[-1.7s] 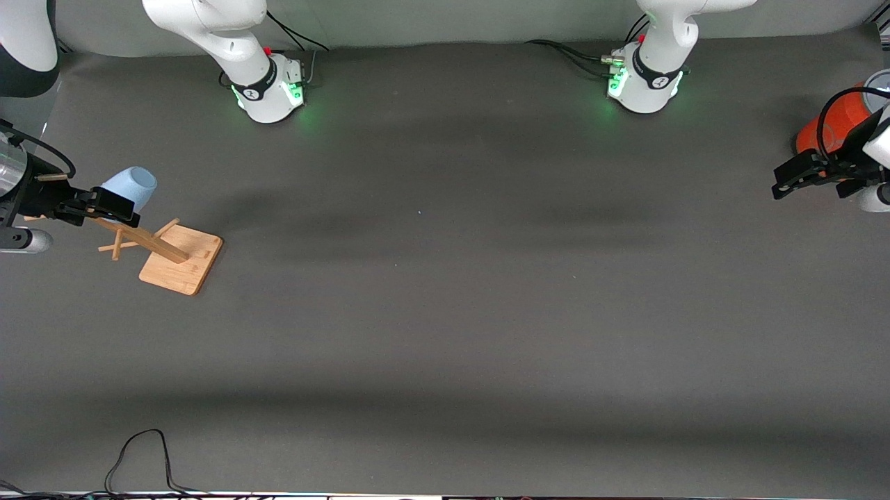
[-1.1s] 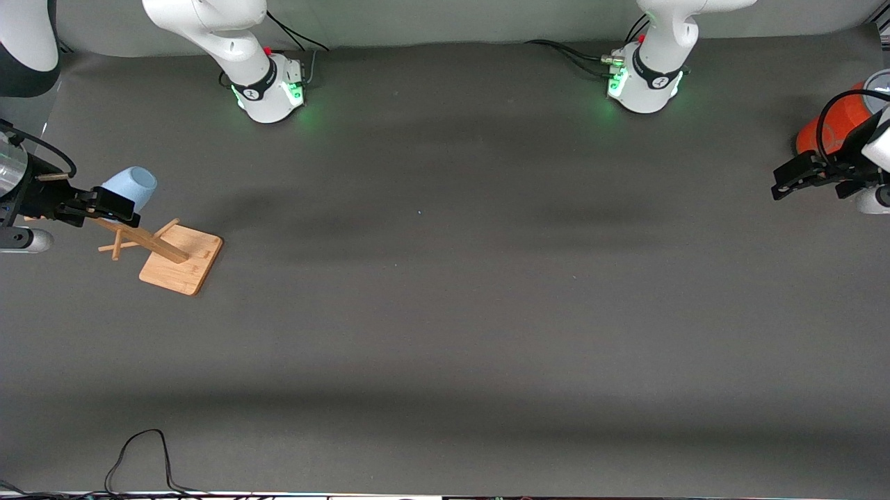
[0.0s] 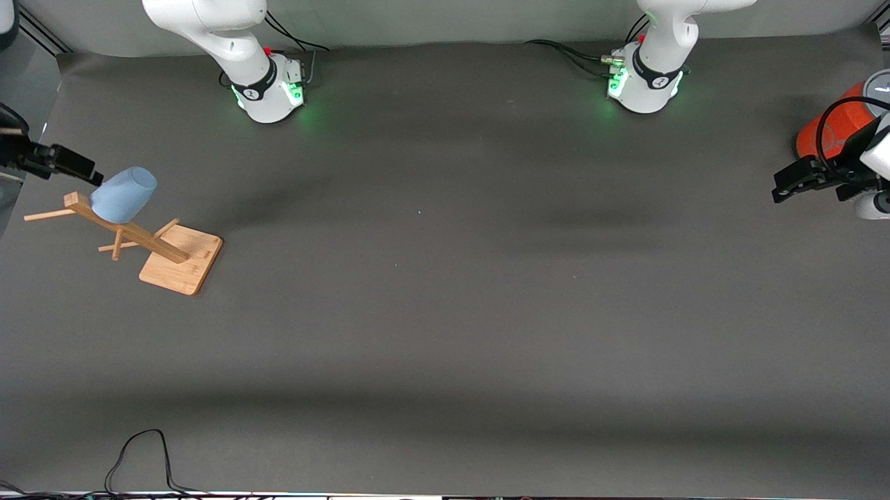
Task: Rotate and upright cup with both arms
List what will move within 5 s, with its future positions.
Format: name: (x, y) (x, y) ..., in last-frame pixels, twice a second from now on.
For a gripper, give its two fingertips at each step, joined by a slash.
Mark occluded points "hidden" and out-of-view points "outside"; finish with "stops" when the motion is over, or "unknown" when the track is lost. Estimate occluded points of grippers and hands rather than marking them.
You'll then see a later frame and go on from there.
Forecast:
light blue cup: (124, 194) (124, 194) (124, 194) (124, 194) (124, 194) (126, 194) (132, 194) (138, 194) (190, 182) (243, 170) (299, 163)
robot's right gripper: (52, 176)/(100, 182) (52, 162)/(96, 171) (66, 156)/(95, 183) (98, 170)/(110, 206) (112, 179)/(119, 215) (121, 184)/(126, 219) (124, 188)/(128, 218) (132, 188)/(139, 217) (134, 166)/(141, 196) (196, 148)/(203, 180) (296, 155)/(300, 190)

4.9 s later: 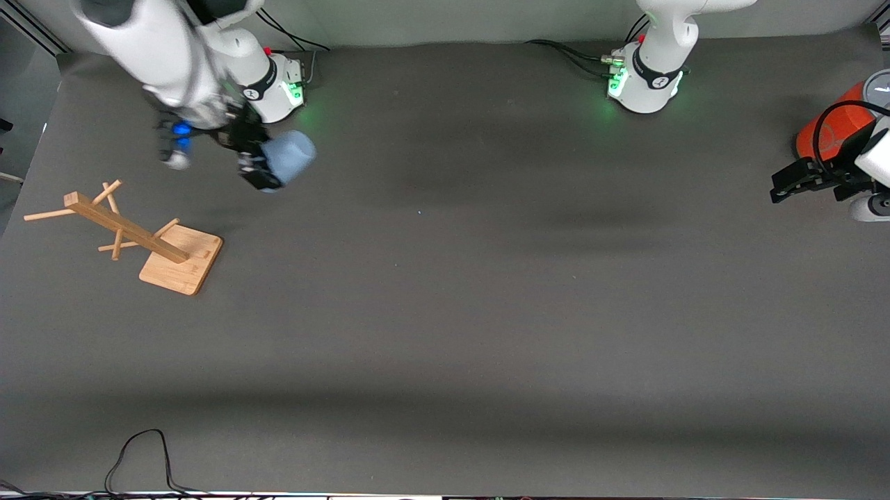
light blue cup: (285, 160) (354, 176) (423, 192) (466, 205) (471, 214) (472, 218) (473, 221) stops
robot's left gripper: (776, 198)/(835, 195) (779, 192)/(840, 190) (777, 189)/(837, 187) (770, 193)/(829, 191) (768, 193)/(826, 192) (768, 194)/(826, 192) (768, 194)/(826, 192) (766, 194)/(824, 193) (744, 203)/(802, 203) (639, 210)/(693, 204) (531, 202)/(580, 189)
robot's right gripper: (273, 151)/(278, 186) (377, 168)/(376, 203) (440, 178)/(436, 209) (460, 193)/(457, 221) (462, 203)/(460, 229) (462, 205)/(459, 234) (463, 207)/(460, 238) (465, 194)/(461, 228) (412, 158)/(411, 200) (248, 176)/(267, 221) (115, 194)/(153, 225)

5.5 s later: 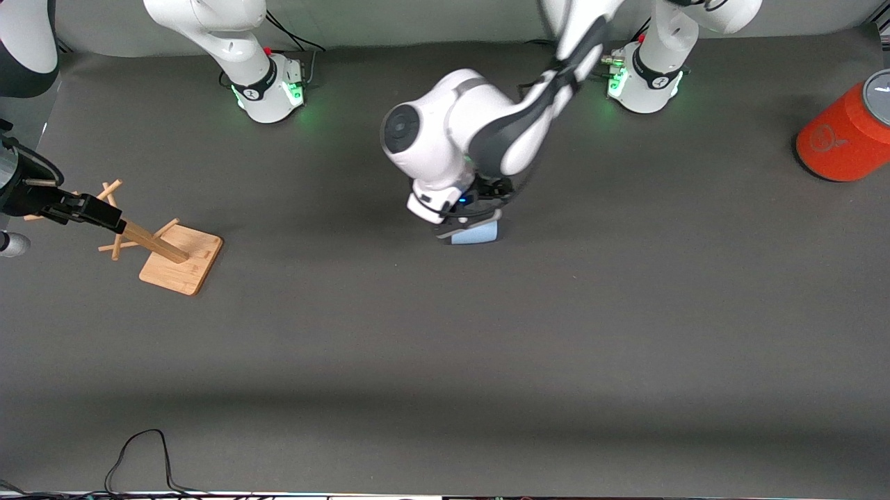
light blue cup: (474, 228) (474, 228) (474, 228) (475, 233) (476, 239) (477, 244) (485, 246) hidden hidden hidden hidden
robot's left gripper: (467, 214)/(505, 200) (450, 208)/(482, 196) (444, 219)/(474, 207) (453, 227)/(477, 216) (470, 223)/(474, 221) (486, 235)/(488, 234) (485, 235)/(489, 234) (483, 215)/(486, 215) (482, 215)/(485, 214) (473, 214)/(497, 209) (481, 213)/(521, 208)
robot's right gripper: (70, 219)/(120, 228) (63, 223)/(117, 224) (70, 224)/(122, 224) (69, 223)/(122, 222) (77, 220)/(130, 219) (81, 219)/(134, 218) (82, 220)/(135, 218) (80, 222)/(134, 220) (78, 231)/(132, 229) stops

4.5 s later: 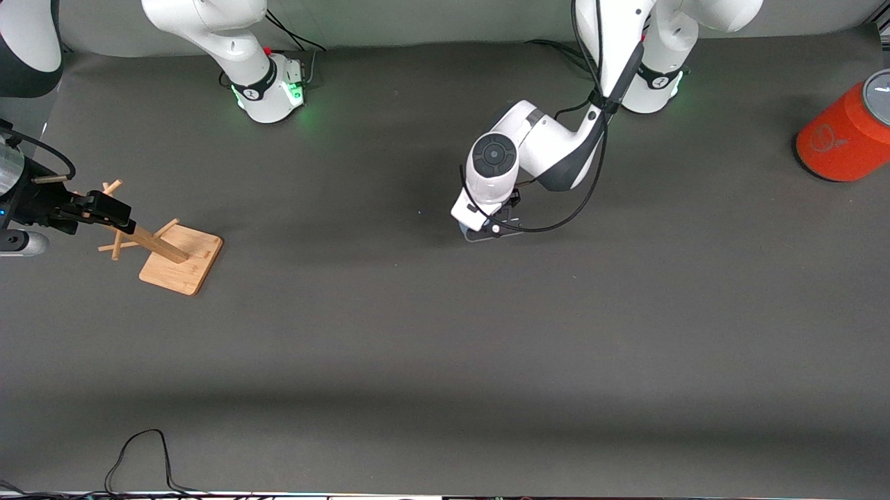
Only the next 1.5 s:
robot's left gripper: (473, 214)/(497, 209) (481, 213)/(521, 208) (582, 238)/(631, 231) (706, 214)/(763, 213)

